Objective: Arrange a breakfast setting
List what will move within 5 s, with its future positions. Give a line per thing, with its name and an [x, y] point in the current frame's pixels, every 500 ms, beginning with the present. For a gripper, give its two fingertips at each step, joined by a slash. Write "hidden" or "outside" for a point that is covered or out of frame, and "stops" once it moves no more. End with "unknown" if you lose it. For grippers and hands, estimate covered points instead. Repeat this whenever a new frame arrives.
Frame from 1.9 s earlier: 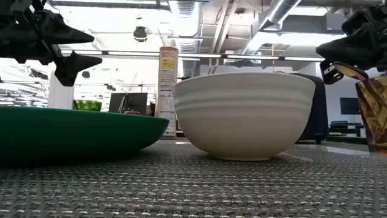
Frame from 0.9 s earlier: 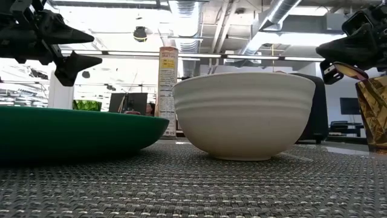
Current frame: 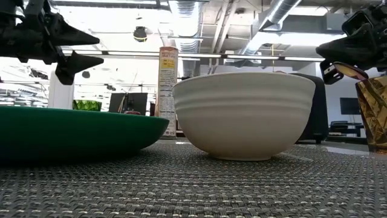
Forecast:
robot's left gripper: [103, 60]/[99, 42] [103, 62]/[101, 41] outside outside outside [146, 36]/[169, 32] [163, 73]/[190, 76] [158, 105]/[186, 107] [158, 112]/[184, 114] [156, 123]/[182, 122] [161, 128]/[188, 128]

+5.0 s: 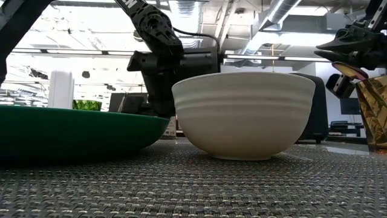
cereal box: [167, 93] [167, 93] [167, 93] [166, 93] [165, 93] [164, 92] [163, 92] [169, 87] [178, 58] [184, 14] [182, 3]
robot's left gripper: [161, 128]/[188, 128] [175, 129]/[201, 128] [174, 115]/[201, 111] [167, 119]/[194, 115] [155, 123]/[181, 122] [154, 122]/[177, 122] [150, 127]/[165, 128] [160, 128]/[165, 128] [170, 94]/[175, 93] [166, 9]/[170, 3] outside
robot's right gripper: [317, 50]/[315, 55] [317, 50]/[315, 56] [317, 50]/[315, 55] [317, 50]/[315, 55] [314, 51]/[312, 56] [314, 50]/[311, 55] [314, 50]/[311, 55] [314, 50]/[312, 55] [312, 38]/[310, 43] outside outside

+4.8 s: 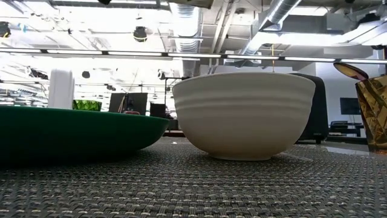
cereal box: [190, 1] [169, 6] [153, 10] [155, 15] [158, 19] [163, 20] [170, 19] [177, 18] [183, 15] [184, 15] [186, 18]
robot's left gripper: outside outside [87, 11]/[79, 8] [103, 15]/[96, 15] [113, 24]/[106, 24] [127, 31]/[120, 33] [136, 25]/[130, 28] [141, 17]/[135, 20] [150, 13]/[144, 17] [151, 12]/[145, 17] [154, 22]/[148, 26]

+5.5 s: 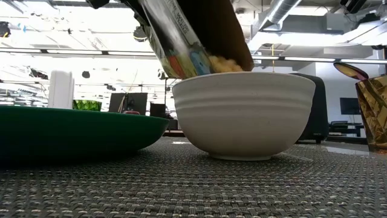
cereal box: [187, 22] [189, 22] [186, 17] [184, 11] [168, 7] [167, 6] [175, 30] [187, 62] [190, 79] [187, 87] [182, 92]
robot's left gripper: [157, 18]/[151, 22] [155, 19]/[149, 23] [143, 16]/[137, 20] [130, 14]/[126, 17] [138, 1]/[142, 0] [152, 8]/[159, 6] [166, 62]/[173, 63] [179, 99]/[185, 100] [186, 111]/[192, 110] [175, 126]/[181, 126] [174, 131]/[180, 131]

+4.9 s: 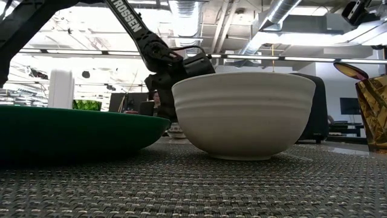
robot's left gripper: [175, 128]/[181, 128] [173, 136]/[178, 136] [168, 139]/[184, 141] [165, 137]/[184, 143] [165, 131]/[185, 137] [164, 67]/[183, 63] [153, 28]/[171, 19] [146, 32]/[163, 26] [142, 34]/[158, 29] stops
robot's right gripper: outside outside outside outside/[328, 1] [331, 2]/[325, 18] [334, 26]/[328, 40] [357, 12]/[343, 28] [365, 45]/[354, 50] [357, 70]/[348, 69] [356, 77]/[351, 71] [358, 73]/[358, 73]

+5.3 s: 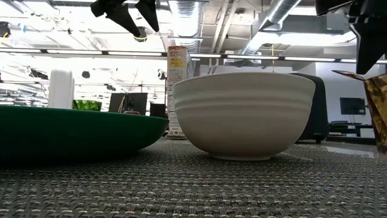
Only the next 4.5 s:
robot's right gripper: [358, 72]/[358, 72] [329, 42]/[329, 42] [311, 67]/[325, 63] [320, 76]/[333, 68] [312, 64]/[325, 60] [307, 63]/[315, 61] [334, 20]/[323, 37] [350, 29]/[331, 46] [351, 50]/[323, 68] [351, 62]/[330, 82]

